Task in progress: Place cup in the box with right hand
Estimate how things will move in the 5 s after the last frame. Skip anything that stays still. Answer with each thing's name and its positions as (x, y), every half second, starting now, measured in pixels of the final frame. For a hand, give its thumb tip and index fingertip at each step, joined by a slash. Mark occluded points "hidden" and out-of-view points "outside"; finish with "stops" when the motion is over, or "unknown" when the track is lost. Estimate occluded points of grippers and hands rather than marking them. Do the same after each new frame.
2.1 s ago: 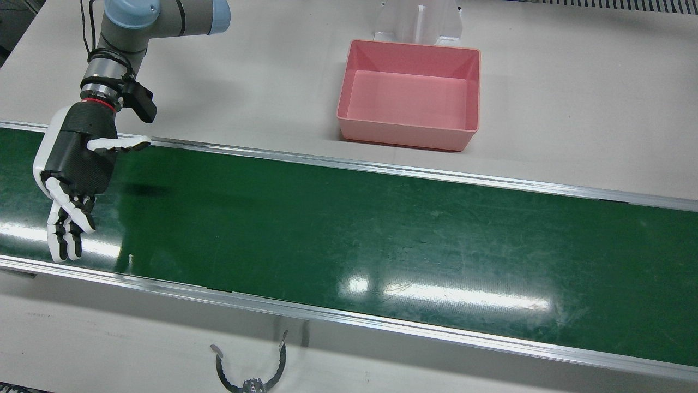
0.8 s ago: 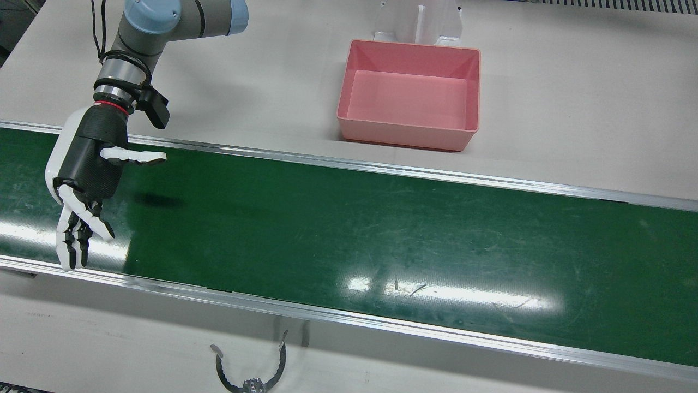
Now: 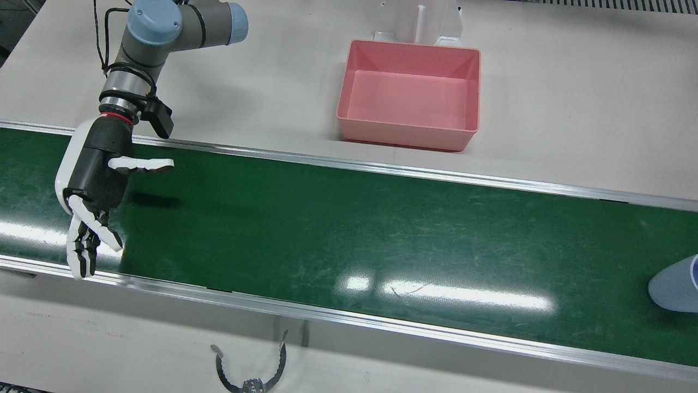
blue plastic cup: (694, 285) (629, 271) (560, 261) (490, 251) (424, 242) (358, 233) (292, 223) (231, 216) (171, 208) (152, 184) (153, 152)
white and black five-fingered robot hand: (173, 164)/(120, 249) (174, 172)/(122, 255) (179, 168)/(129, 254) (184, 165)/(136, 253) (188, 166)/(142, 251) (193, 167)/(148, 249) (195, 164)/(151, 248) (194, 165)/(150, 248) (193, 166)/(149, 249) (194, 154)/(156, 225) (195, 135)/(168, 189)

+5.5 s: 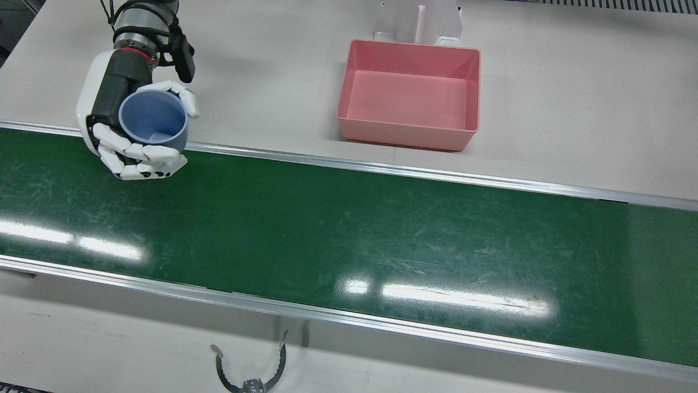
blue plastic cup: (155, 120) (248, 96) (340, 71) (394, 66) (382, 92) (372, 106) (364, 107) stops
white and black five-fingered robot hand: (196, 116)/(179, 154) (278, 86)/(273, 124) (360, 57)/(368, 93) (414, 32)/(427, 74) (420, 16)/(430, 72) (385, 11)/(382, 77) (287, 21)/(263, 91) (147, 35)/(102, 109) (59, 44)/(0, 120) outside outside

